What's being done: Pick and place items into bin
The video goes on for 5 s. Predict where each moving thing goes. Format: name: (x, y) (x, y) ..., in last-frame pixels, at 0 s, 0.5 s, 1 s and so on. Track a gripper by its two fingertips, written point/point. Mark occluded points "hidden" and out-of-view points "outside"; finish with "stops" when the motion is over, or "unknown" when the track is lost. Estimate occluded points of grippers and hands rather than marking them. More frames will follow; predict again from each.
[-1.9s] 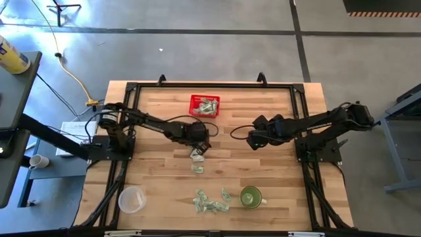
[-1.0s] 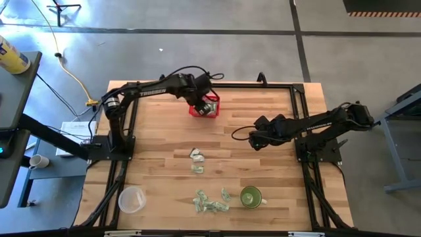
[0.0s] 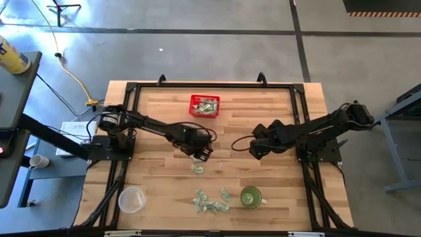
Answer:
crumpled banknote: (195, 153) hidden hidden (206, 107) stops
folded pale banknote: (198, 158) (198, 158) (198, 158) (198, 158) hidden hidden hidden hidden (207, 105) stops
robot's left gripper: (193, 152)/(199, 154) (188, 149)/(194, 152) (199, 136)/(199, 136) (206, 98)/(207, 100) (202, 131)/(204, 139) (201, 157)/(202, 166) (200, 153)/(200, 162) (197, 152)/(197, 157) (202, 127)/(202, 127) (203, 102)/(203, 104) (201, 119)/(201, 127)
robot's right gripper: (257, 141)/(265, 132) (257, 140)/(265, 132) (258, 141)/(265, 132) (261, 146)/(269, 138) (264, 151)/(272, 143) (264, 157)/(271, 148) stops

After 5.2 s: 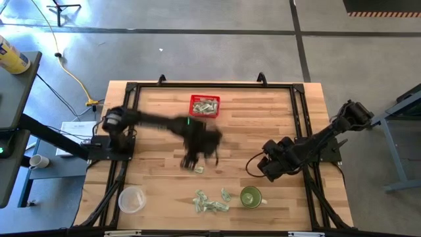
crumpled green banknote: (197, 169) hidden hidden hidden (208, 104) stops
crumpled green banknote: (226, 195) (226, 195) (226, 195) (226, 195) (226, 195) (226, 195) (226, 195) hidden hidden hidden (201, 103)
robot's left gripper: (198, 151)/(195, 160) (199, 168)/(197, 178) (202, 159)/(201, 164) (211, 119)/(211, 119) (198, 101)/(199, 105) (208, 156)/(204, 163) (226, 184)/(222, 191) (228, 190)/(224, 196) (226, 190)/(224, 193) (214, 143)/(214, 143) (201, 103)/(201, 104)
robot's right gripper: (264, 156)/(272, 148) (266, 161)/(273, 152) (266, 160)/(274, 151) (266, 158)/(274, 150) (265, 156)/(274, 148) (266, 156)/(274, 148) (269, 160)/(277, 152) (273, 160)/(282, 152) stops

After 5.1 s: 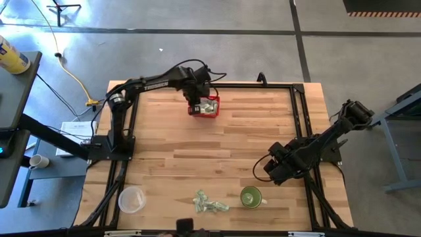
crumpled green banknote: (221, 206) (221, 206) (221, 206) (221, 206) hidden hidden hidden (207, 105) stops
robot's left gripper: (198, 104)/(198, 105) (197, 95)/(198, 103) (211, 178)/(206, 187) (225, 197)/(221, 209) (221, 198)/(218, 206) (217, 174)/(217, 175) (206, 109)/(206, 110) (202, 95)/(203, 101) (203, 152)/(202, 161) (202, 193)/(202, 202) (208, 195)/(209, 204)

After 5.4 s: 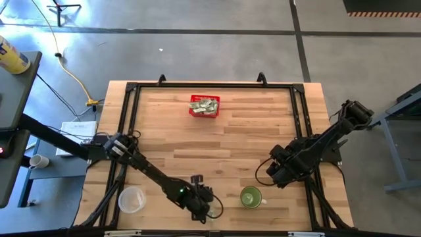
crumpled green banknote: (212, 215) (212, 215) (212, 215) (212, 215) hidden hidden hidden hidden hidden (197, 124) hidden
robot's left gripper: (205, 192)/(206, 200) (207, 174)/(207, 175) (206, 111)/(206, 113) (206, 98)/(208, 102) (207, 155)/(202, 163) (212, 204)/(206, 210) (217, 214)/(207, 221) (214, 206)/(214, 207) (207, 141)/(207, 141) (202, 99)/(204, 105) (193, 127)/(199, 132)

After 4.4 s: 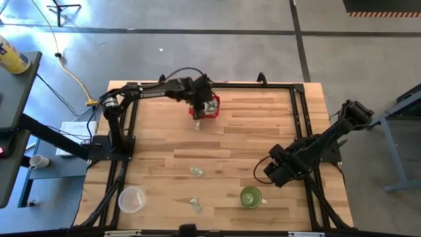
crumpled green banknote: (197, 124) hidden hidden hidden hidden hidden hidden (205, 105) stops
crumpled green banknote: (197, 172) (197, 172) (197, 172) (197, 172) (197, 172) hidden hidden hidden hidden (207, 104) (207, 104)
robot's left gripper: (203, 102)/(204, 108) (195, 128)/(198, 134) (195, 123)/(202, 125) (198, 130)/(198, 131) (209, 103)/(210, 106) (203, 133)/(203, 144) (201, 169)/(197, 178) (196, 157)/(196, 158) (208, 104)/(208, 104) (202, 98)/(203, 106) (193, 173)/(190, 181)

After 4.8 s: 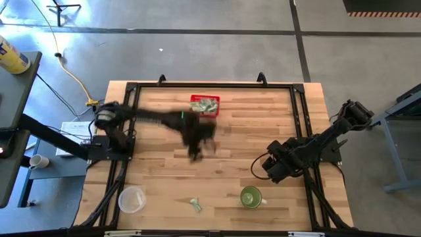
crumpled green banknote: (196, 205) hidden hidden hidden (207, 101) hidden hidden (206, 103) stops
robot's left gripper: (195, 144)/(197, 152) (203, 199)/(197, 209) (199, 198)/(194, 205) (198, 151)/(198, 152) (205, 96)/(206, 99) (207, 123)/(209, 129) (214, 160)/(216, 167) (192, 134)/(192, 140) (167, 134)/(166, 139) (165, 136)/(165, 141) (165, 138)/(165, 143)
robot's right gripper: (270, 156)/(278, 148) (270, 156)/(278, 148) (273, 160)/(280, 150) (277, 157)/(285, 148) (273, 158)/(281, 150) (270, 162)/(278, 154) (248, 164)/(249, 152) (279, 136)/(278, 126) (270, 142)/(269, 134) (267, 127)/(269, 120) (267, 126)/(269, 120)

